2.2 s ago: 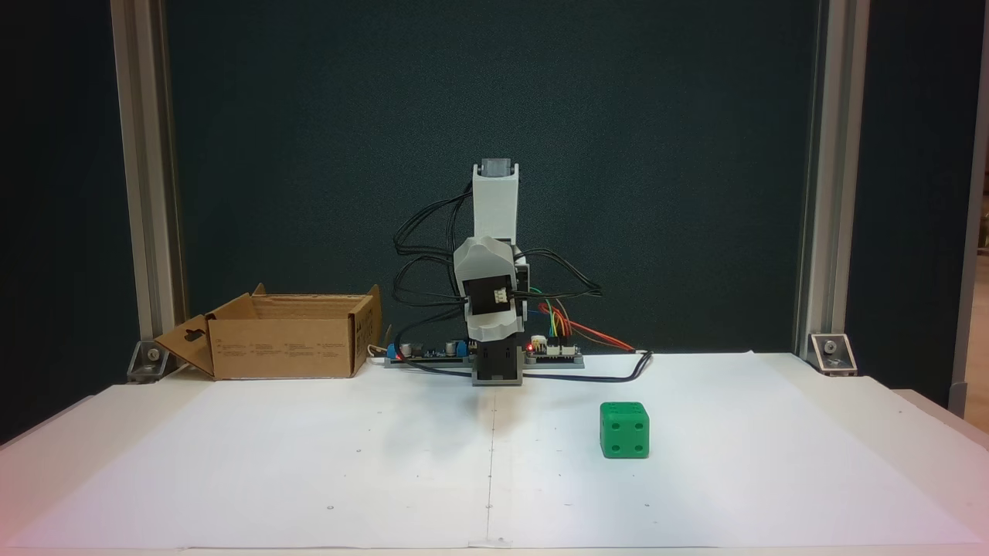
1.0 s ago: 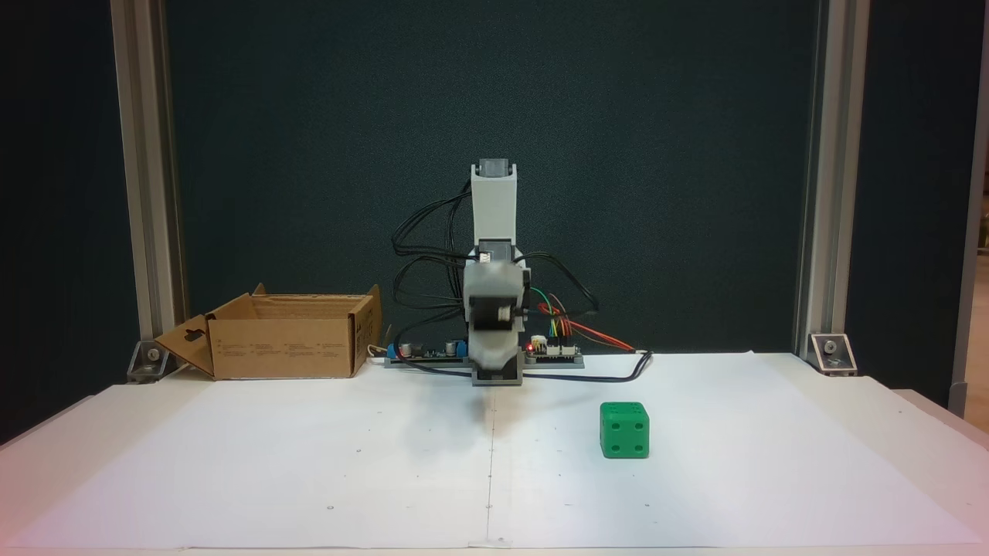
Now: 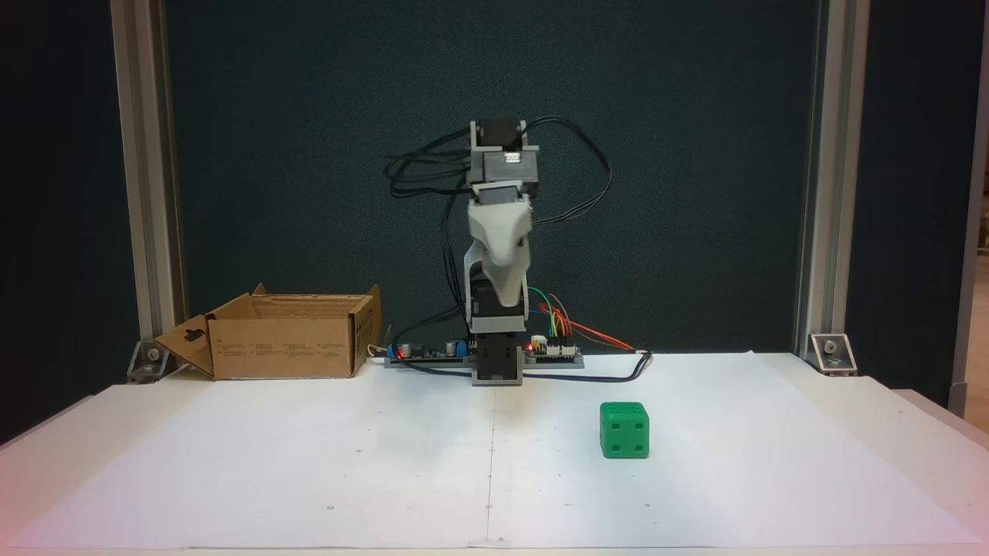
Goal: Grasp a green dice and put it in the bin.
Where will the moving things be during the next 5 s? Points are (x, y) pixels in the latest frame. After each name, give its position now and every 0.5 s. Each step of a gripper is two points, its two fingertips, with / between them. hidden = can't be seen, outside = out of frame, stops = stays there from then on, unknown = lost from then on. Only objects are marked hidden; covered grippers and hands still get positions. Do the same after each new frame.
gripper: (502, 269)/(509, 297) (565, 308)/(561, 304) (596, 344)/(597, 332) (612, 346)/(609, 334) (621, 357)/(617, 345) (631, 382)/(627, 368) (633, 397)/(629, 381) (634, 423)/(629, 401) (629, 447)/(625, 420) (623, 460)/(620, 431) (624, 465)/(621, 436)

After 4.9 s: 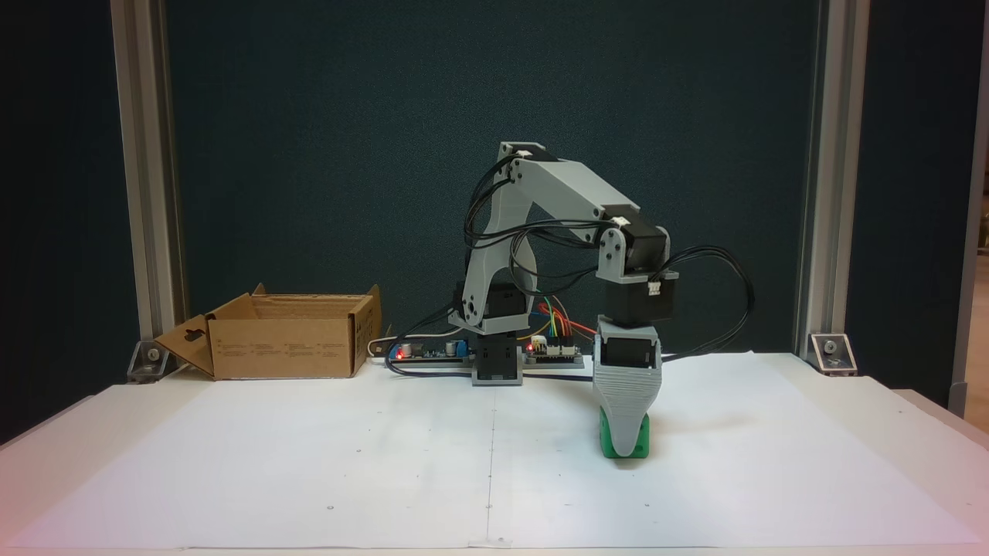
green dice: (624, 429) (624, 429) (622, 427) (620, 425) (541, 348) (463, 270) (350, 230) (289, 258) (279, 306) (278, 320) hidden
gripper: (624, 465)/(621, 436) (624, 464)/(621, 439) (622, 463)/(620, 441) (615, 458)/(615, 443) (563, 315)/(573, 311) (518, 239)/(536, 245) (297, 245)/(329, 251) (306, 320)/(332, 319) (252, 306)/(276, 315) (244, 297)/(282, 311) (227, 196)/(274, 233)

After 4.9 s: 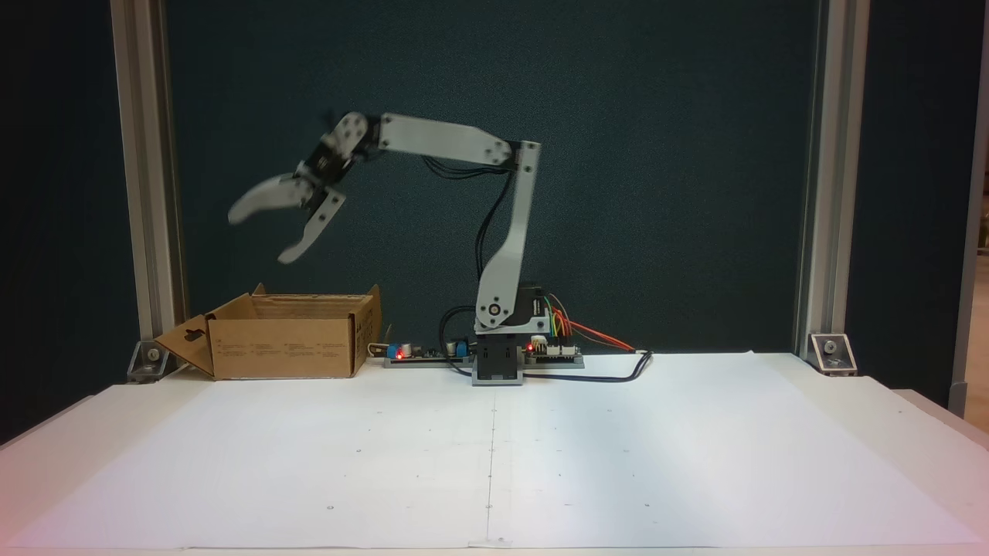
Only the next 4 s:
gripper: (226, 219)/(267, 248) (310, 161)/(350, 214) (529, 253)/(525, 303) (478, 226)/(483, 292) (491, 203)/(492, 273) (492, 215)/(493, 280) (493, 226)/(494, 291) stops

